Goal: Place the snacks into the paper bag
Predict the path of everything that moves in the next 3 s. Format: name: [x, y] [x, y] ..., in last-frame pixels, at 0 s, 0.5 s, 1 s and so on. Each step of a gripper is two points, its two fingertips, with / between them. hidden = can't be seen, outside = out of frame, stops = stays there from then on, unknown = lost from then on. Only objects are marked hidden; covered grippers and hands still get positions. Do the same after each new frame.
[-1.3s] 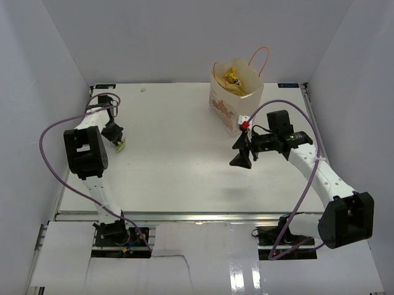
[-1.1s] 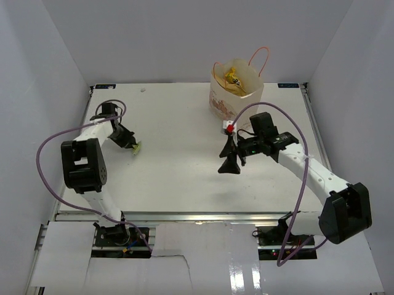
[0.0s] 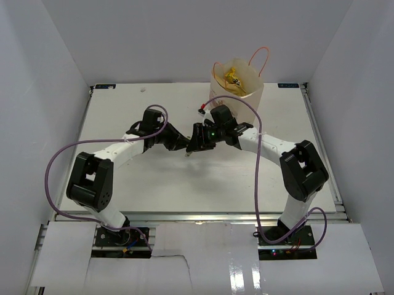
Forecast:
small green snack packet: [189, 146] [194, 139] [224, 84] [242, 57] hidden hidden hidden
robot's left gripper: [191, 144]/[192, 143] [184, 146]/[192, 134] [157, 129]/[167, 118] [156, 138]/[168, 128] [153, 137]/[166, 128] [144, 126]/[160, 121] [144, 122]/[160, 117]
robot's right gripper: [187, 150]/[193, 150] [193, 148]/[195, 147] [219, 77]/[221, 73] [239, 73]/[242, 70] [242, 79]/[259, 66] [267, 123]/[288, 118] [284, 132]/[308, 132]

